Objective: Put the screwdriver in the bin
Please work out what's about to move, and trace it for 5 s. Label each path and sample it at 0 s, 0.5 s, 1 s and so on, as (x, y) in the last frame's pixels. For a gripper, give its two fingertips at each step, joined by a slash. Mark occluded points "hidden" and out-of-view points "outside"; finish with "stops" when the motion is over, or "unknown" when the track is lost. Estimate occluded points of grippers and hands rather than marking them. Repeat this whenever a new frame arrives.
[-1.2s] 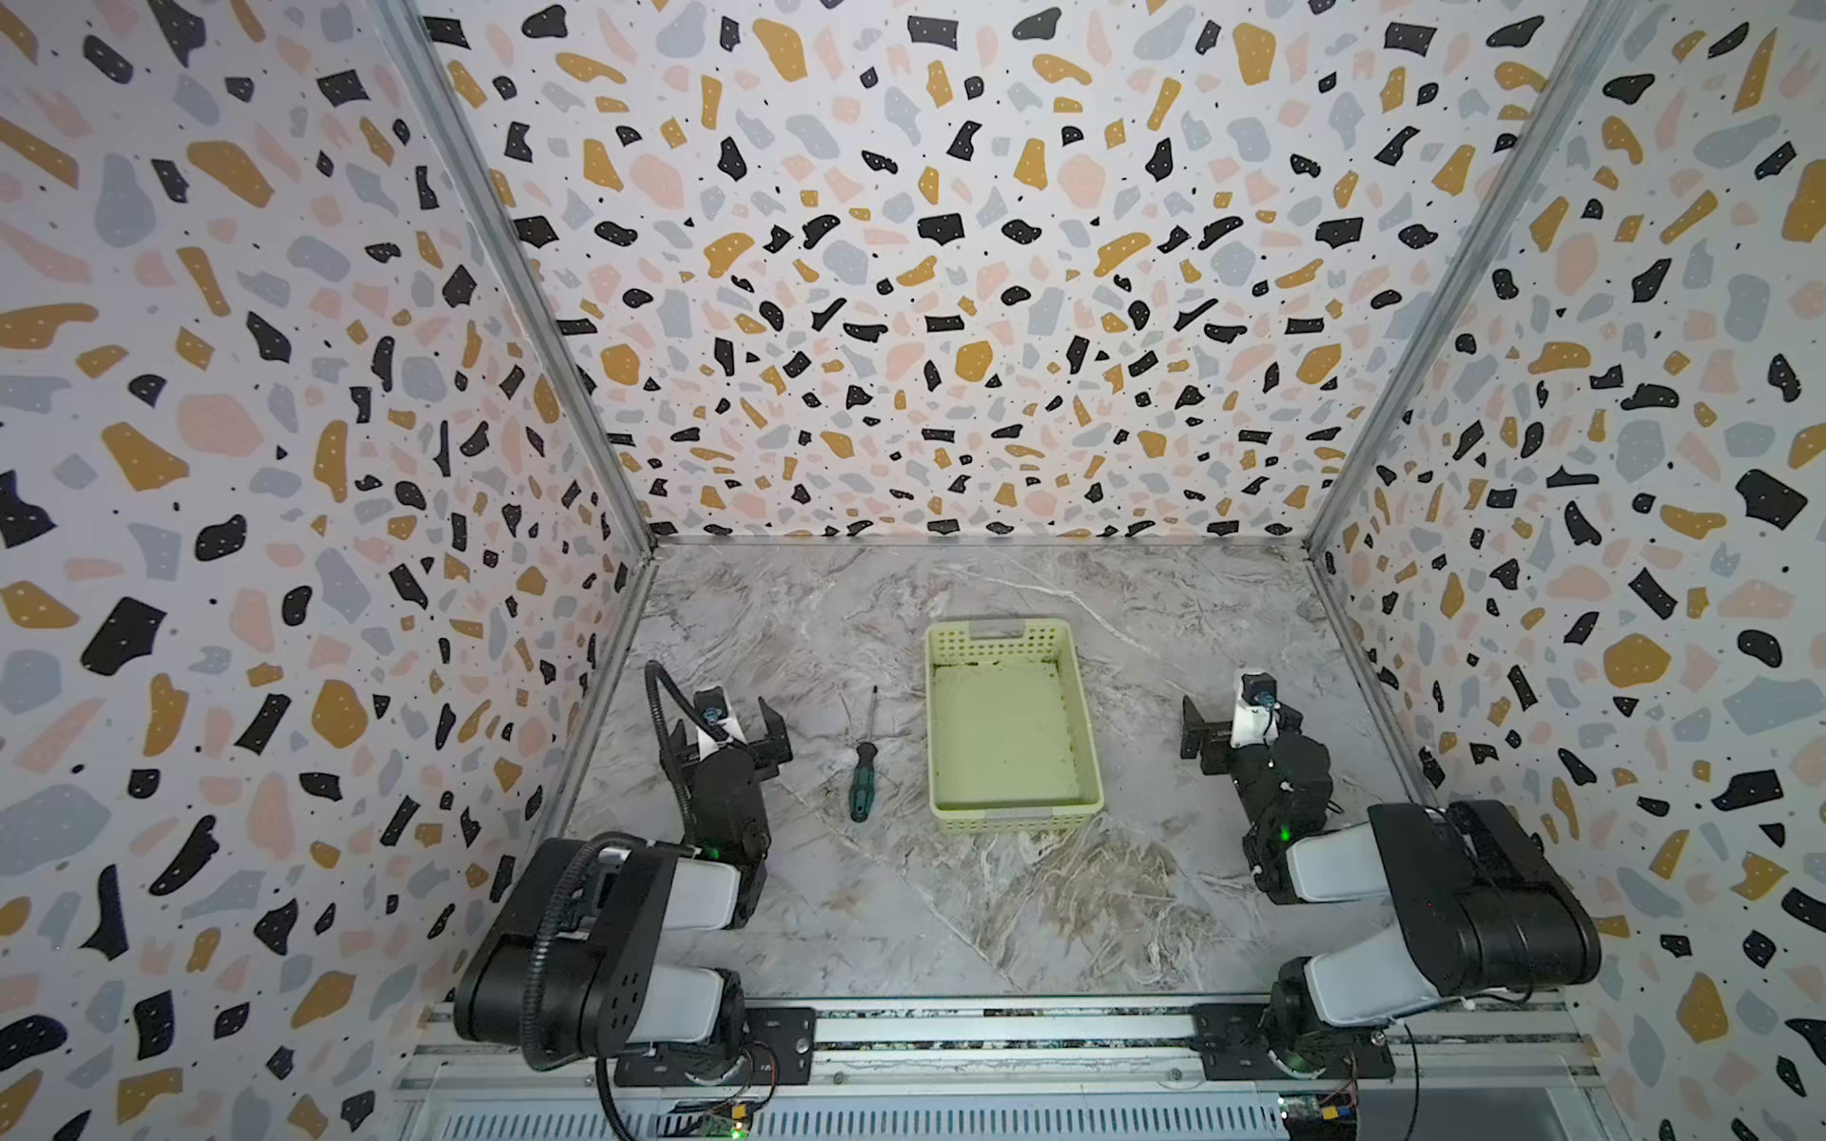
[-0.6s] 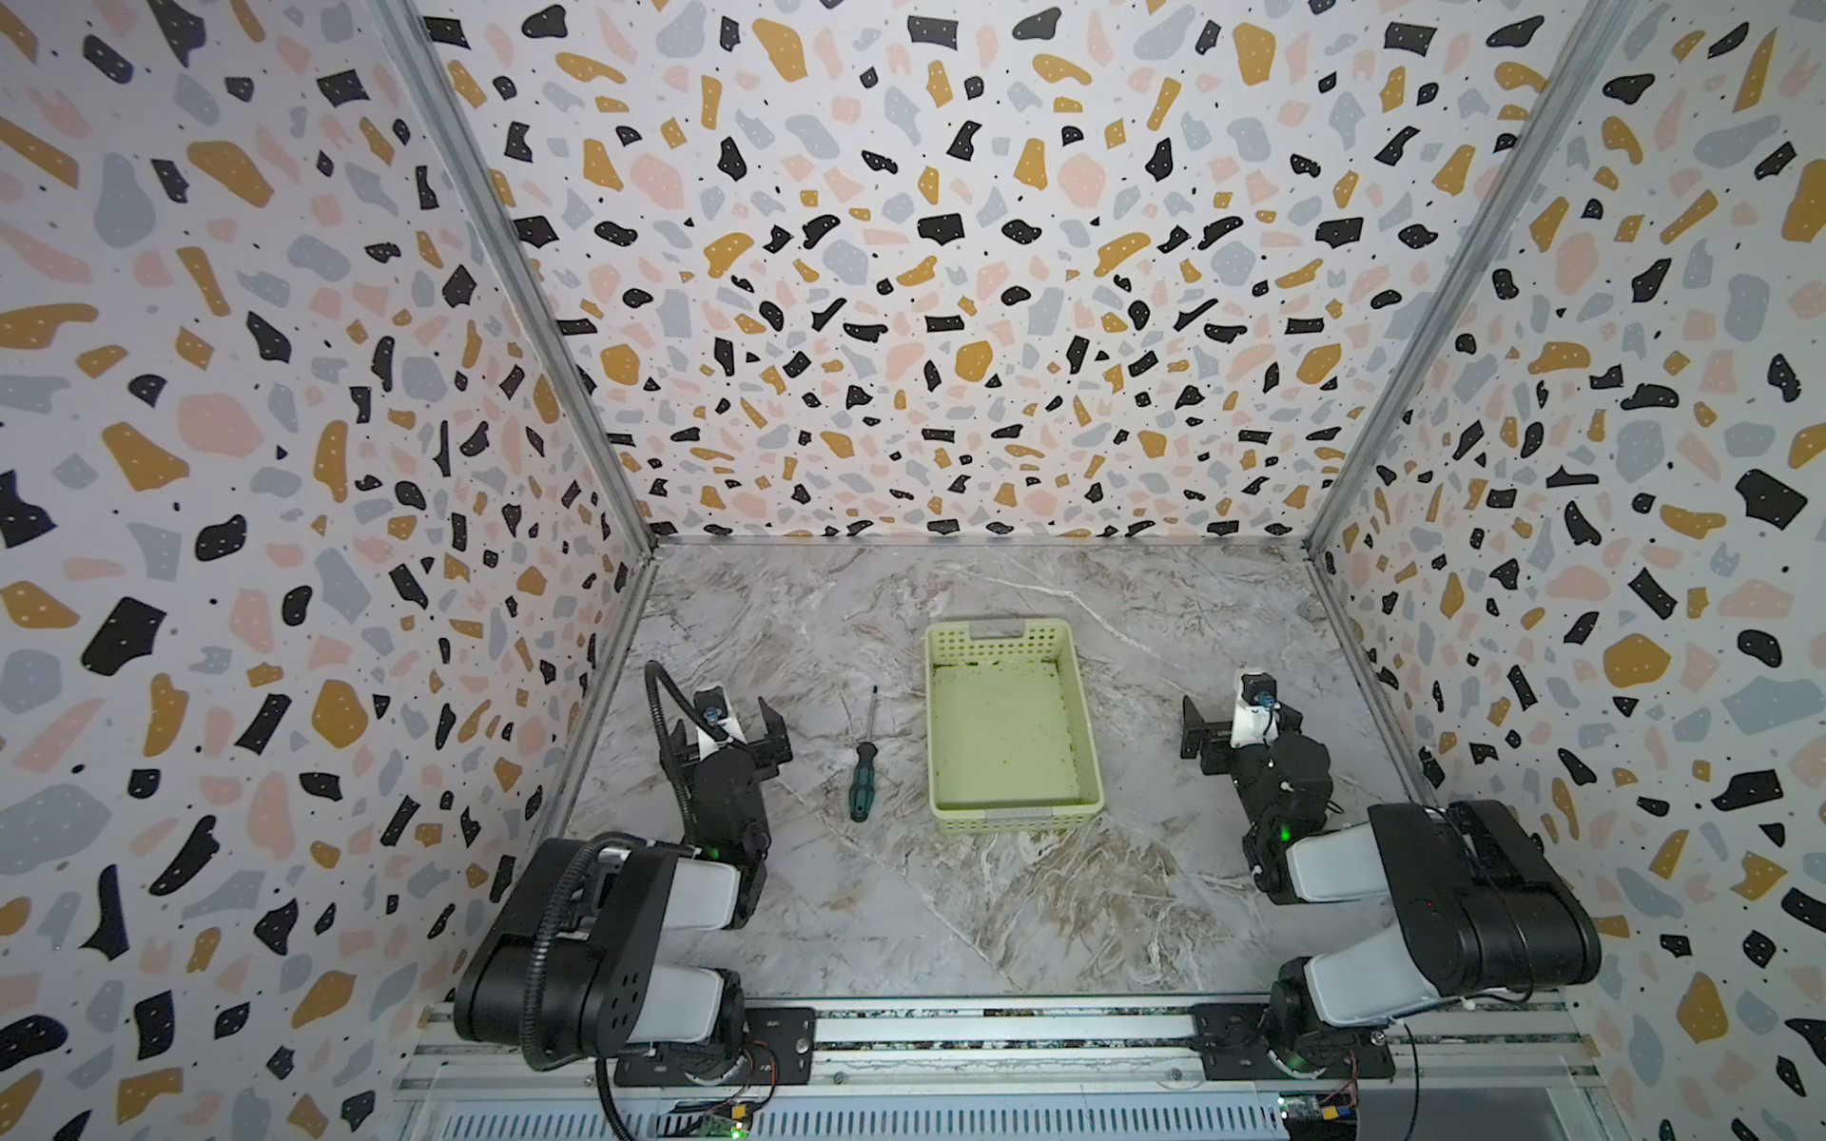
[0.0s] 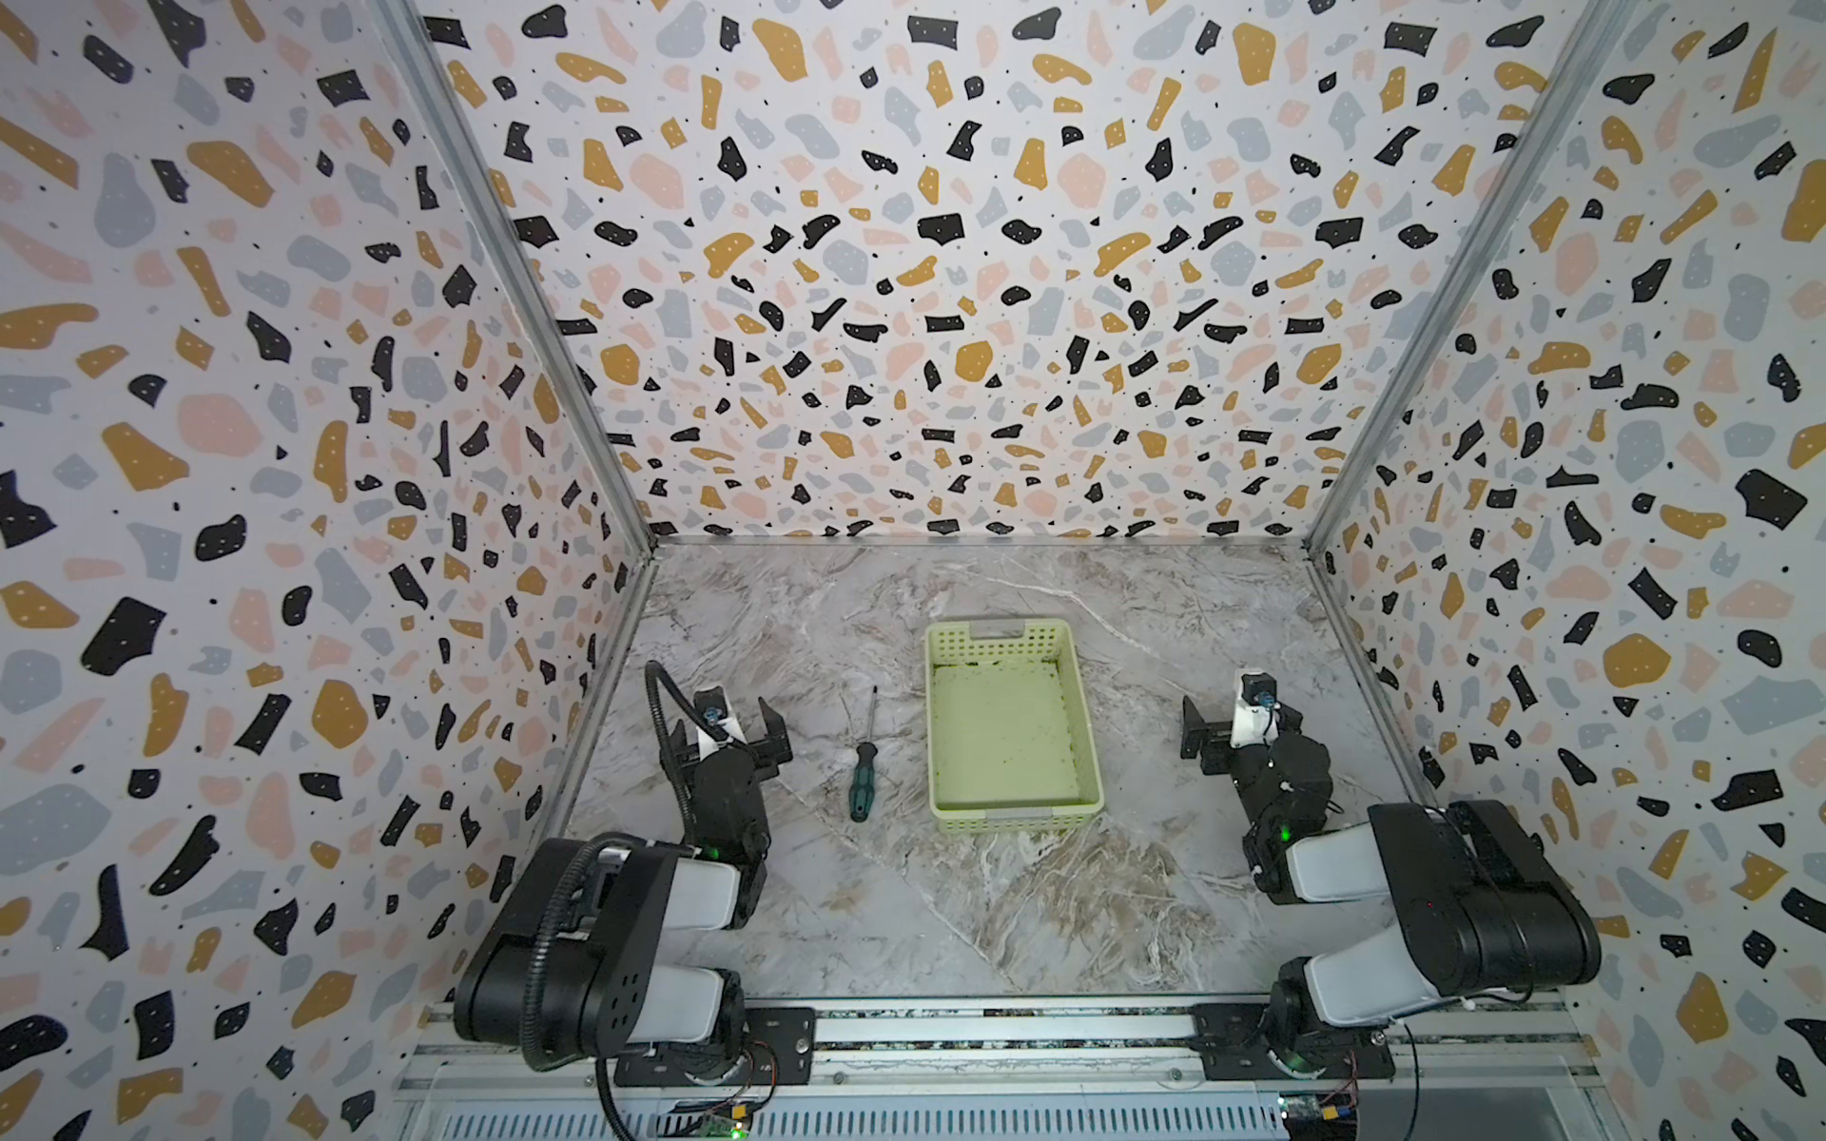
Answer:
green-handled screwdriver: (864, 762) (864, 762) (864, 762) (864, 762) (864, 762) (864, 762) (864, 762) (864, 762) hidden (911, 689) (1001, 709)
left gripper: (682, 716)/(762, 699) (649, 617)/(741, 588) (730, 646)/(807, 638) (803, 718)/(867, 715) (836, 764)/(889, 764) (841, 777)/(886, 777) (847, 782)/(880, 782) (854, 783)/(876, 783) (856, 779)/(879, 779) (896, 709)/(922, 712) (987, 729)/(1011, 732)
right gripper: (1187, 696)/(1264, 699) (1211, 629)/(1298, 632) (1199, 646)/(1276, 649) (1167, 701)/(1230, 706) (1157, 722)/(1217, 725) (1140, 740)/(1199, 732) (1133, 749)/(1187, 733) stops

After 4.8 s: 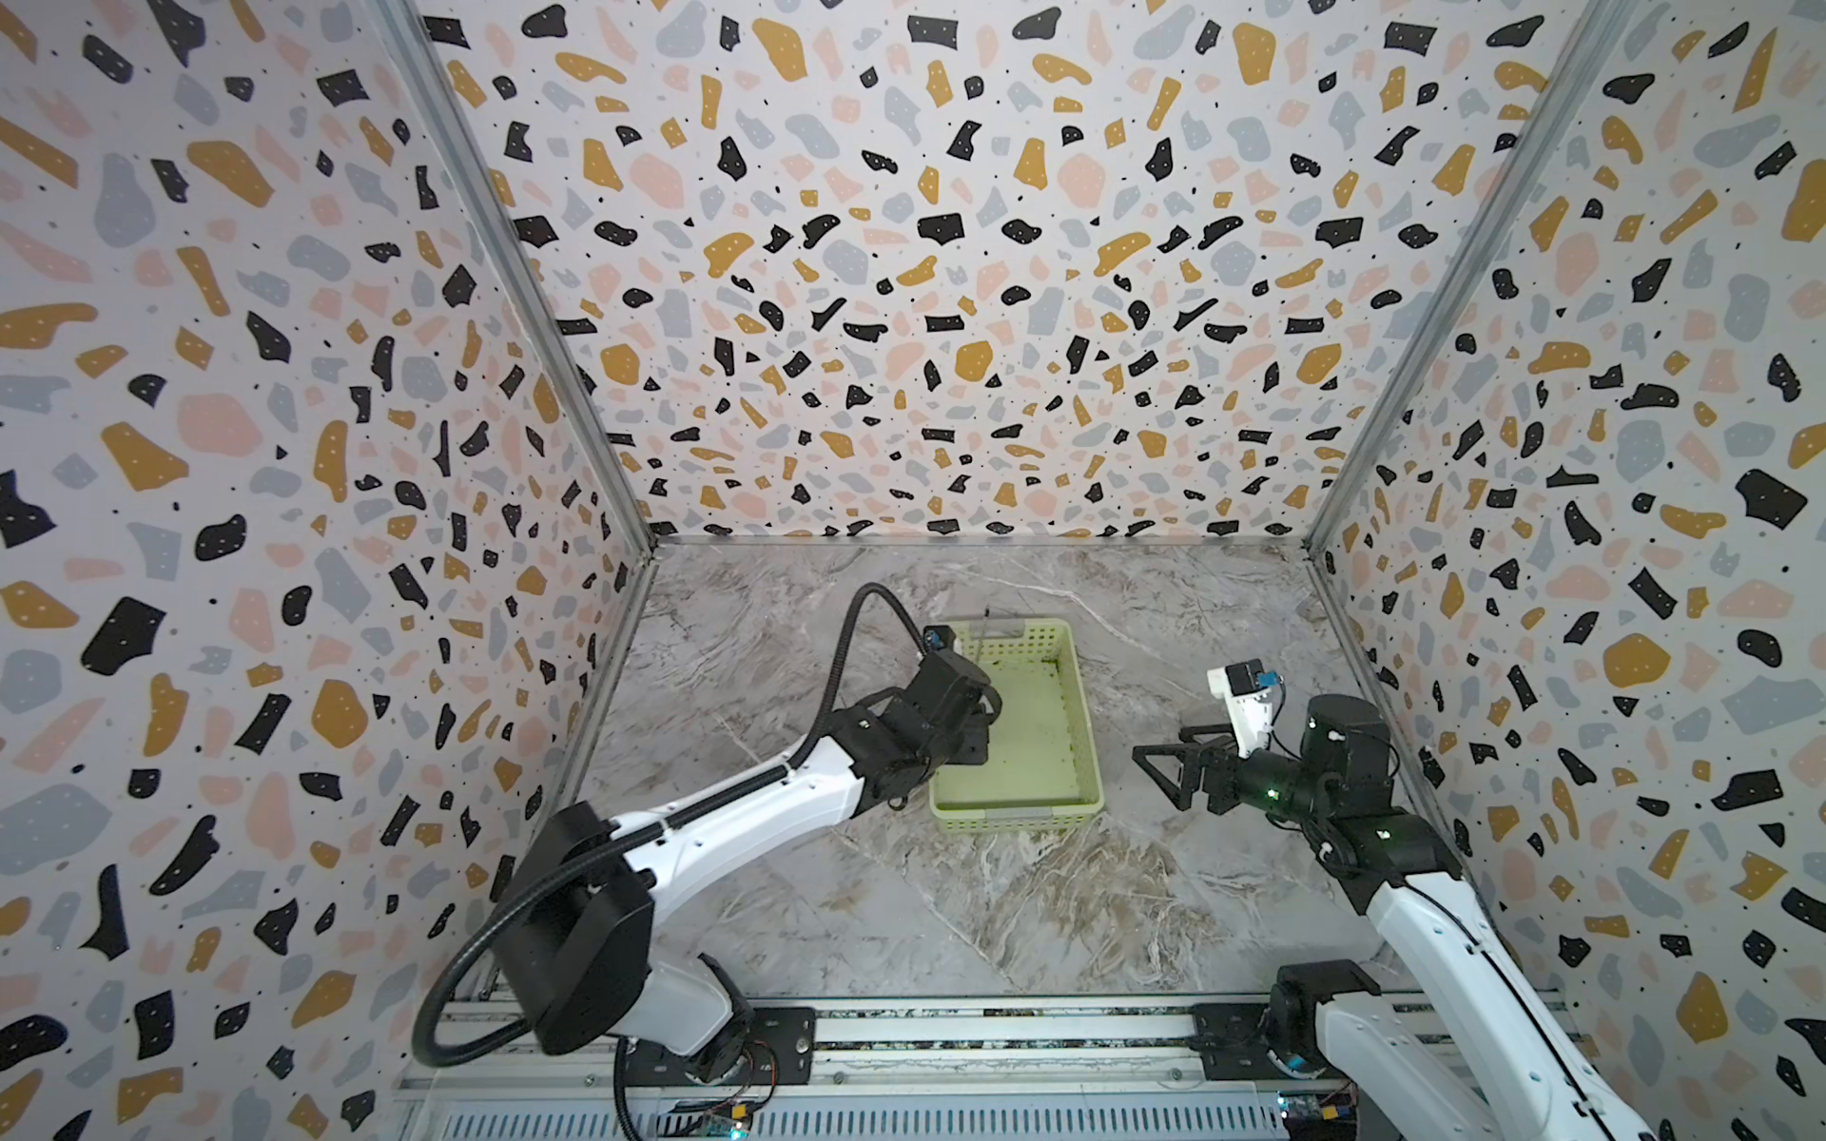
green-handled screwdriver: (981, 693) (1030, 733) (1036, 742) stops
left gripper: (967, 713)/(993, 716) (1016, 753)/(1038, 756) (1019, 762)/(1041, 764) (1008, 748)/(1049, 754) (1013, 693)/(1070, 699) (876, 628)/(945, 628) (696, 704)/(788, 676) (710, 710)/(796, 699) (687, 717)/(772, 699) stops
right gripper: (1133, 750)/(1181, 730) (1136, 750)/(1184, 730) (1138, 750)/(1187, 730) (1138, 750)/(1187, 730) (1138, 747)/(1190, 730) (1207, 690)/(1278, 699) (1218, 693)/(1298, 702) (1215, 707)/(1295, 713) (1185, 710)/(1265, 713) stops

